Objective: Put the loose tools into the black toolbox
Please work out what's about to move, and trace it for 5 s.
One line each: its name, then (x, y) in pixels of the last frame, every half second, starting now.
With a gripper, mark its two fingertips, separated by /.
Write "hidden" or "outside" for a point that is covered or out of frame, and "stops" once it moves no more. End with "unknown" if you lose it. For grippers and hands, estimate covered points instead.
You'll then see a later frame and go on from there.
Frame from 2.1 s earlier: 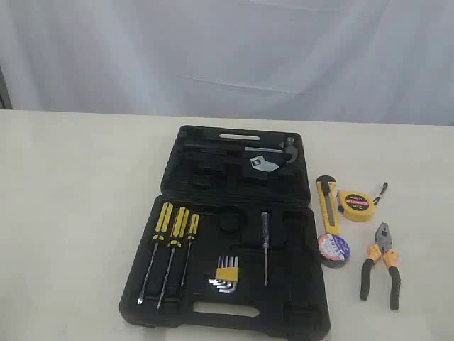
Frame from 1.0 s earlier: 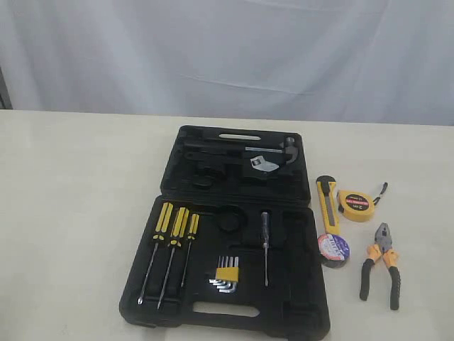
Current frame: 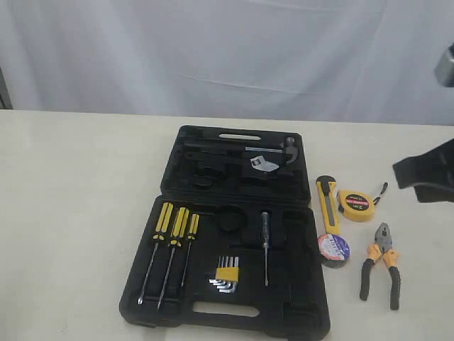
black electrical tape roll: (333, 251) (333, 251) (333, 251) (333, 251) (333, 251) (333, 251) (334, 247) (335, 236) (259, 205) (226, 200) (223, 211)
robot's right gripper: (427, 189)/(427, 189) (364, 234)/(364, 234) (351, 244)/(351, 244) (329, 248)/(370, 236) (334, 251)/(367, 231) (327, 264)/(354, 241) (323, 263)/(349, 242) (322, 248)/(349, 232) (226, 204)/(260, 189) (210, 222)/(241, 208) (207, 222)/(237, 209)

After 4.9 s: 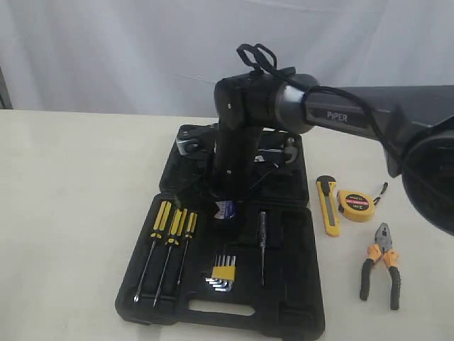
black electrical tape roll: (223, 211) (224, 213) (225, 214) (225, 213) (225, 213) (225, 215) (226, 217) stops
robot's right gripper: (206, 223)/(236, 210) (212, 224)/(241, 209) (209, 225)/(240, 210) (214, 229)/(245, 213) (216, 213)/(248, 197) (222, 195)/(223, 195) (217, 213)/(217, 212) (216, 206)/(217, 206) (227, 222)/(227, 222) (226, 207)/(226, 207) (230, 216)/(230, 216)

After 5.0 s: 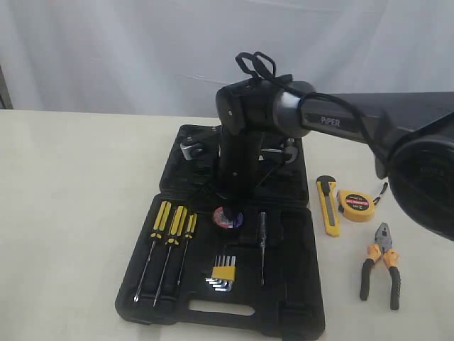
robot's right gripper: (230, 216)/(230, 216) (244, 195)/(245, 194) (359, 177)/(359, 176) (401, 201)/(401, 201) (366, 174)/(376, 174) (360, 191)/(384, 190) (358, 187)/(382, 187) (310, 175)/(331, 172) (310, 180)/(332, 179) (310, 191)/(332, 191) (321, 193)/(343, 192)

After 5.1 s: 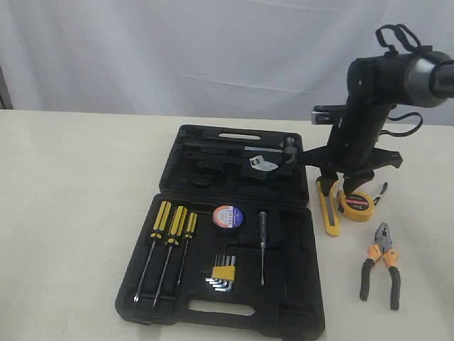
yellow utility knife: (328, 206) (329, 206) (329, 205) (323, 197) (318, 190) (311, 193) (300, 238) (297, 256) stops
robot's right gripper: (325, 191)/(347, 191) (323, 190)/(345, 190) (317, 207)/(339, 207) (318, 209)/(335, 209) (323, 186)/(341, 186) (295, 195)/(317, 196) (290, 239)/(311, 241) (288, 256)/(308, 259) (274, 254)/(318, 261) (302, 248)/(302, 248) (304, 253)/(305, 253)

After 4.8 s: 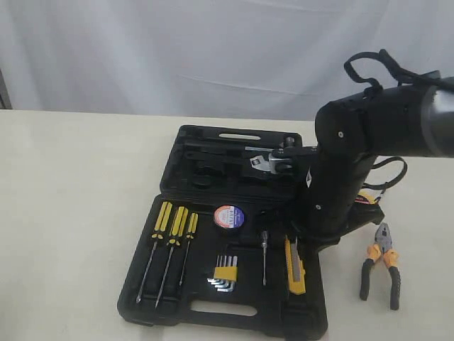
yellow tape measure: (357, 205) (357, 205) (357, 205) (357, 205) (357, 205) (357, 205) (357, 205) (357, 205) (356, 205) (349, 198) (312, 166)
robot's right gripper: (305, 252)/(305, 252) (306, 268)/(306, 268) (307, 272)/(307, 272) (308, 232)/(309, 232) (360, 156)/(360, 156) (347, 163)/(385, 166) (345, 170)/(389, 174) (336, 195)/(380, 200) (333, 204)/(375, 209) (337, 199)/(373, 203) (292, 166)/(329, 168)

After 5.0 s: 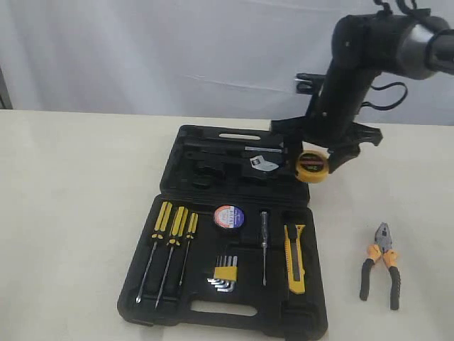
yellow tape measure: (312, 166) (284, 187) (285, 179) (286, 179) (288, 179) (286, 182) (286, 183) stops
robot's right gripper: (292, 166)/(329, 168) (266, 186)/(301, 189) (266, 179)/(301, 182) (270, 178)/(304, 180) (272, 180)/(306, 182) (265, 183)/(305, 186) (264, 165)/(307, 169) (283, 155)/(283, 155) (288, 177)/(288, 177) (292, 181)/(292, 181) (319, 118)/(319, 118)

